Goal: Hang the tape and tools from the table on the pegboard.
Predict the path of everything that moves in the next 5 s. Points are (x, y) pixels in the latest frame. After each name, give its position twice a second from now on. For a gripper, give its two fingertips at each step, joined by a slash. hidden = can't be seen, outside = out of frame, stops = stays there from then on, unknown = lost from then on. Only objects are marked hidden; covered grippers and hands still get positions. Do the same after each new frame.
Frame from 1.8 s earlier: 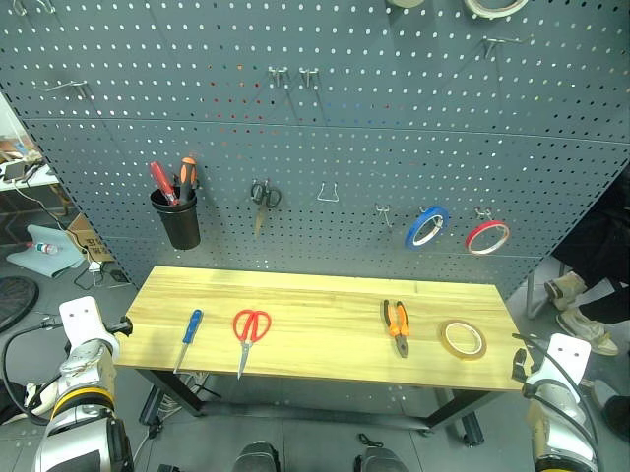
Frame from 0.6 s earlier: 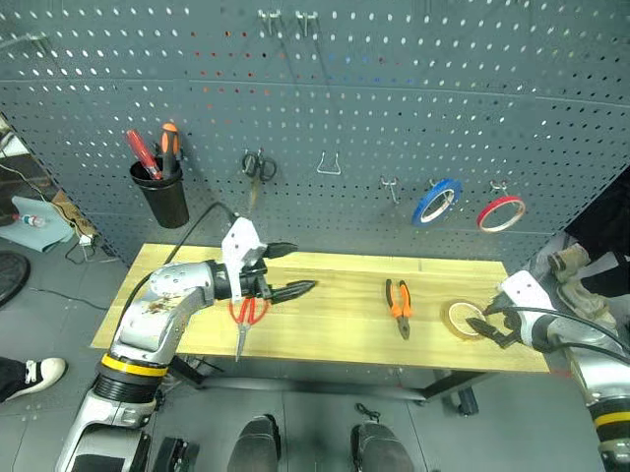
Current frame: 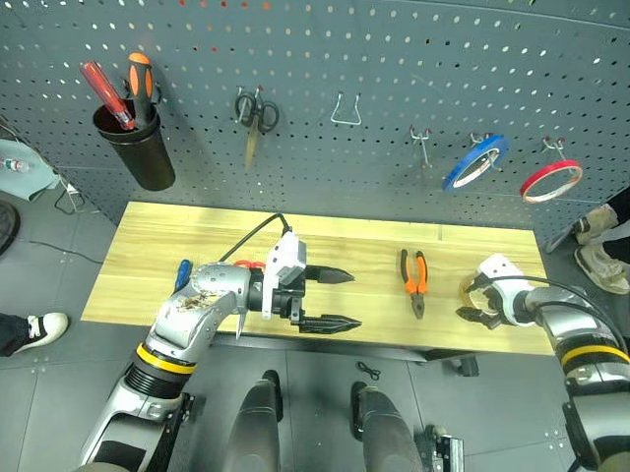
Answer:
yellow tape roll: (484, 294) (482, 293) (472, 260) (450, 191) (429, 161) (412, 163) (412, 162) (424, 162) (428, 162) (424, 163) (422, 163)
orange-handled pliers: (415, 281) (415, 278) (412, 275) (411, 275) (415, 278) (415, 278) (414, 276) (415, 276) (411, 278) (369, 138) (363, 30)
red-handled scissors: (247, 294) (245, 291) (242, 289) (241, 288) (245, 288) (246, 287) (245, 286) (245, 286) (245, 286) (248, 283) (250, 281)
left gripper: (362, 324)/(355, 278) (367, 317)/(359, 272) (357, 280)/(345, 243) (332, 206)/(316, 189) (320, 191)/(305, 178) (308, 257)/(295, 232) (302, 310)/(292, 274) (308, 310)/(296, 274) (308, 309)/(296, 273) (274, 218)/(262, 197) (256, 121)/(245, 119)
right gripper: (456, 311)/(471, 286) (459, 304)/(467, 289) (449, 276)/(455, 267) (424, 218)/(433, 212) (403, 215)/(423, 198) (393, 262)/(426, 235) (401, 276)/(430, 263) (402, 279)/(431, 272) (400, 280)/(423, 275) (351, 148)/(389, 126) (335, 32)/(383, 17)

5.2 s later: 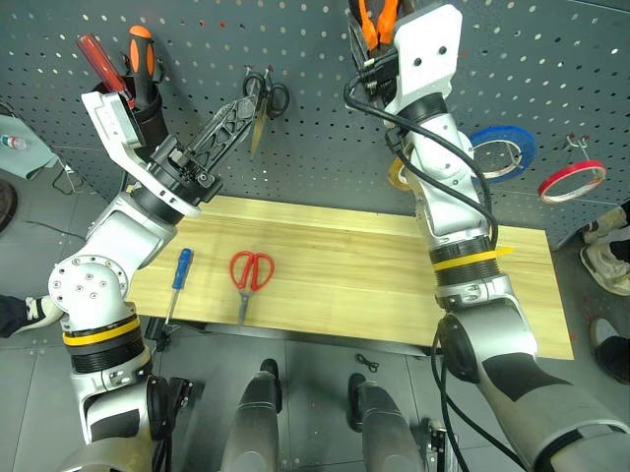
yellow tape roll: (422, 163) (429, 163) (445, 162) (441, 160) (438, 160) (438, 154) (434, 148) (430, 147) hidden (438, 150) (442, 148)
orange-handled pliers: (376, 20) (375, 46) (376, 81) (370, 78) (368, 75) (375, 62) (376, 54) stops
red-handled scissors: (250, 281) (251, 281) (252, 280) (250, 280) (250, 280) (249, 276) (251, 273) (270, 228) (264, 105) (258, 117) (254, 98)
left gripper: (258, 96)/(247, 100) (259, 100)/(248, 103) (265, 110)/(253, 110) (264, 265)/(229, 260) (248, 300)/(213, 298) (259, 293)/(230, 291) (247, 290)/(238, 288) (264, 249)/(255, 247) (257, 147)/(248, 145) (253, 156)/(244, 154) (274, 188)/(222, 185)
right gripper: (348, 15)/(391, 10) (350, 52)/(394, 40) (348, 79)/(406, 61) (340, 207)/(373, 173) (339, 283)/(353, 244) (332, 278)/(346, 237) (329, 275)/(344, 235) (320, 227)/(344, 180) (323, 117)/(356, 74) (321, 101)/(357, 56) (315, 148)/(348, 108)

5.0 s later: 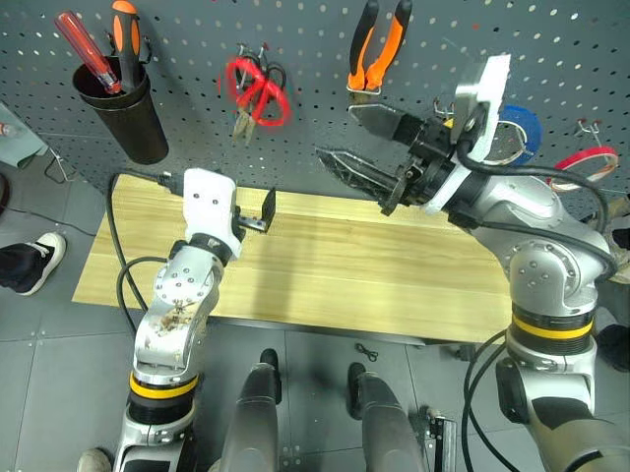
yellow tape roll: (442, 148) (434, 147) (435, 146) (435, 142) hidden (460, 150) hidden (463, 153) (449, 163) (413, 187) (372, 218)
orange-handled pliers: (375, 54) (370, 53) (380, 51) (383, 46) (396, 47) (404, 49) (408, 51) (405, 56) (395, 74) (366, 117) (324, 167)
red-handled scissors: (254, 98) (258, 99) (263, 93) (260, 87) (273, 87) (279, 89) (283, 88) (284, 91) (286, 106) (277, 146) (255, 195)
blue-handled screwdriver: hidden (172, 273) (176, 270) (178, 251) (197, 165) hidden hidden (163, 71) (173, 90) (180, 136) (173, 191)
left gripper: (274, 188)/(222, 185) (201, 247)/(155, 245) (191, 258)/(158, 256) (186, 241)/(176, 239) (206, 160)/(194, 157) (148, 0)/(136, 0) (160, 0)/(141, 0) (187, 34)/(140, 31) (269, 203)/(233, 187) (309, 293)/(281, 272) (303, 308)/(279, 292)
right gripper: (315, 148)/(348, 108) (289, 249)/(309, 202) (289, 255)/(308, 210) (295, 240)/(316, 197) (295, 167)/(321, 121) (283, 86)/(318, 52) (289, 77)/(327, 46) (307, 115)/(343, 86) (356, 225)/(390, 202) (405, 288)/(440, 274) (446, 307)/(482, 304)

